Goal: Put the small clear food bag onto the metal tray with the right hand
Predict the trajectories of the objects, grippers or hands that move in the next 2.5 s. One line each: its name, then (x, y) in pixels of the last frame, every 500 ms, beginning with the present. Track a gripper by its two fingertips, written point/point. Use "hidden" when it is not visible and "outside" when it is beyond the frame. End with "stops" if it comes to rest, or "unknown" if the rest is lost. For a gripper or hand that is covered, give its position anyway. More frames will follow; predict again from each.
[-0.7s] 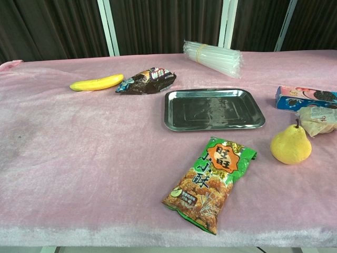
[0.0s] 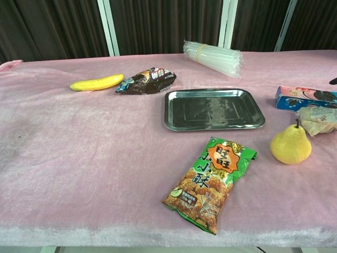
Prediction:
small clear food bag: (320, 121) (321, 121) (329, 123) (321, 72) (255, 74) (223, 92)
right gripper: (330, 83)/(336, 122) (307, 98)/(317, 136) (319, 103)/(319, 119) (315, 50)/(308, 64) (278, 15)/(269, 51) outside

